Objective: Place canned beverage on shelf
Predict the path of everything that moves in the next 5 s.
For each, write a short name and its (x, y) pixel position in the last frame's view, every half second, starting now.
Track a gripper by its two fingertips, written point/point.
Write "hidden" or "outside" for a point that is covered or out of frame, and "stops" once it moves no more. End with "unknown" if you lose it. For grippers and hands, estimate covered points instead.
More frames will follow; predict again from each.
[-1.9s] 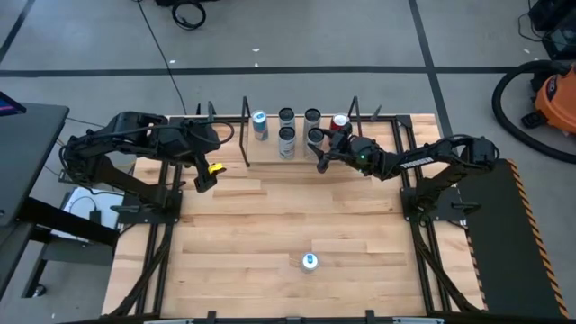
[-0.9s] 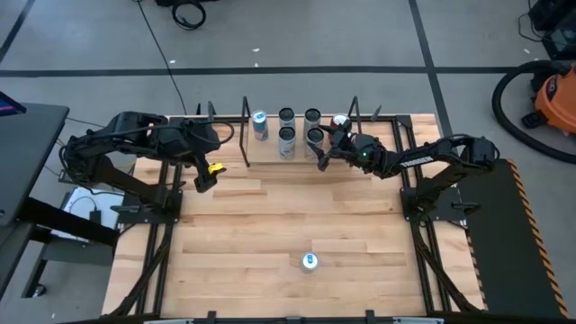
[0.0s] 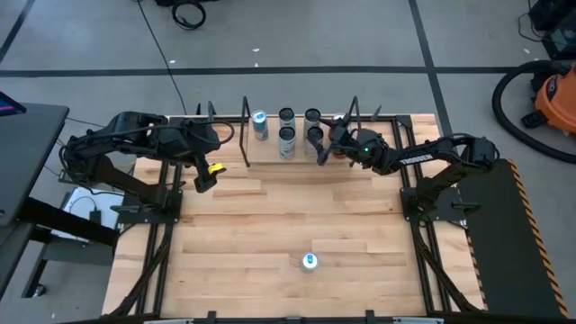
blue and silver can: (310, 263) (310, 263) (310, 263) (310, 263) (310, 263) (310, 263) (310, 263) (310, 263) (305, 259) (283, 233) (275, 191)
robot's left gripper: (219, 149)/(226, 169) (220, 151)/(226, 171) (235, 160)/(241, 179) (255, 184)/(258, 203) (265, 202)/(265, 221) (267, 202)/(267, 221) (268, 201)/(268, 221) (269, 201)/(269, 220) (269, 198)/(270, 217) (267, 176)/(271, 194) (257, 145)/(263, 164)
robot's right gripper: (306, 135)/(317, 118) (312, 136)/(322, 117) (327, 177)/(326, 153) (334, 237)/(321, 217) (326, 262)/(312, 242) (320, 269)/(306, 250) (320, 272)/(305, 254) (315, 272)/(302, 254) (308, 266)/(298, 251) (283, 241)/(279, 226) (269, 193)/(275, 180)

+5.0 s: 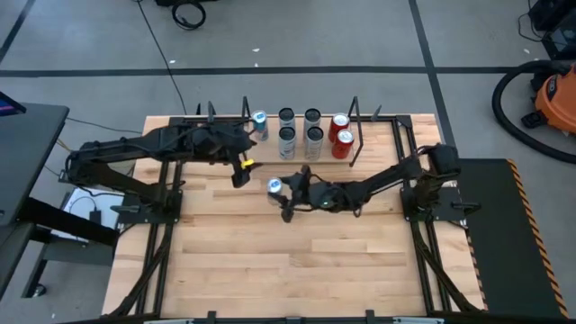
blue and silver can: (275, 191) (269, 188) (265, 186) (266, 184) (266, 183) (263, 186) stops
robot's left gripper: (257, 145)/(263, 164) (252, 141)/(258, 160) (253, 141)/(258, 160) (253, 141)/(259, 159) (253, 141)/(259, 159) (253, 141)/(259, 159) (245, 147)/(250, 165) (240, 155)/(245, 173) (253, 172)/(254, 190) (261, 170)/(264, 187) (263, 175)/(266, 191)
robot's right gripper: (269, 193)/(275, 180) (256, 190)/(265, 178) (257, 184)/(267, 174) (259, 181)/(269, 171) (258, 181)/(267, 172) (255, 185)/(266, 172) (253, 189)/(263, 172) (267, 193)/(273, 171) (293, 182)/(296, 157) (295, 186)/(297, 162) (295, 188)/(297, 163)

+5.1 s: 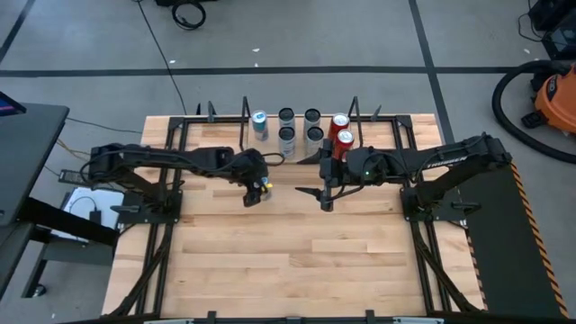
blue and silver can: (263, 187) (263, 187) (263, 182) (262, 155) (261, 145) stops
robot's left gripper: (263, 175)/(266, 191) (263, 176)/(265, 190) (265, 171)/(267, 183) (263, 141)/(265, 154) (260, 134)/(263, 146) (261, 134)/(263, 146) (263, 134)/(265, 146) (262, 134)/(265, 146) (261, 133)/(265, 148) (261, 123)/(264, 138) (226, 104)/(232, 122)
robot's right gripper: (295, 188)/(297, 163) (296, 189)/(298, 165) (297, 190)/(298, 166) (298, 193)/(299, 168) (299, 193)/(299, 169) (299, 193)/(300, 169) (299, 194)/(300, 170) (299, 194)/(300, 170) (299, 194)/(300, 170) (304, 190)/(303, 165) (352, 169)/(350, 143)

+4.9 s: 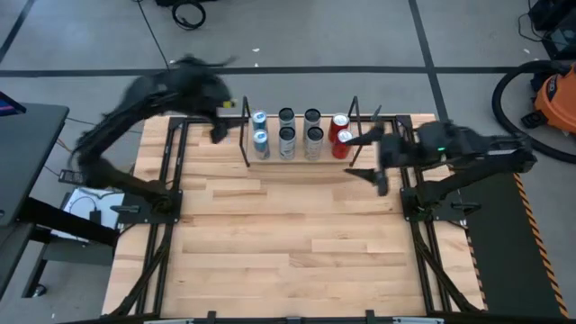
robot's left gripper: (237, 108)/(242, 125) (181, 117)/(186, 137) (193, 147)/(198, 164) (215, 147)/(221, 161) (220, 153)/(227, 167) (220, 155)/(227, 168) (220, 155)/(227, 166) (220, 154)/(227, 166) (223, 158)/(228, 171) (226, 178)/(225, 194) (226, 180)/(224, 197)
robot's right gripper: (341, 171)/(341, 145) (369, 175)/(367, 150) (359, 197)/(356, 175) (355, 197)/(354, 177) (352, 203)/(350, 182) (348, 206)/(347, 185) (349, 211)/(347, 191) (349, 212)/(347, 193) (350, 203)/(350, 183) (358, 180)/(359, 161) (364, 170)/(367, 152)

